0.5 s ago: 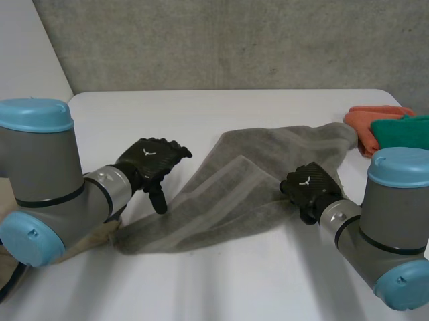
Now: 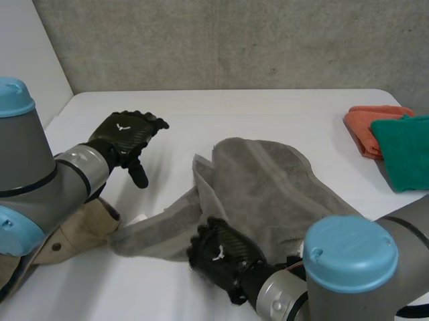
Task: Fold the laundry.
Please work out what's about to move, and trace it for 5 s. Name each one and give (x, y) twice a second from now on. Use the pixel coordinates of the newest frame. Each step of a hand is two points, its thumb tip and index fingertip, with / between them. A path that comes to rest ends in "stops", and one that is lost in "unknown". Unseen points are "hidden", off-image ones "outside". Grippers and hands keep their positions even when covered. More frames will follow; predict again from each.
gray towel: (248, 205) (239, 199) (230, 194) (216, 184) (200, 166) (238, 158) (221, 54) (233, 158) (242, 160) (245, 144) (232, 64)
left robot hand: (143, 185)/(167, 126) (146, 160)/(165, 114) (149, 134)/(163, 103) (146, 103)/(155, 83) (123, 81)/(133, 63) (123, 169)/(137, 148) outside (118, 155)/(123, 142) (104, 143)/(109, 134) (97, 153)/(103, 142) outside
right robot hand: (208, 273)/(191, 257) (253, 263)/(231, 231) (299, 254)/(272, 204) (324, 240)/(299, 186) (295, 204)/(290, 185) (347, 159)/(330, 143) outside (318, 193)/(308, 172) (336, 196)/(334, 177) (368, 164)/(356, 146) outside

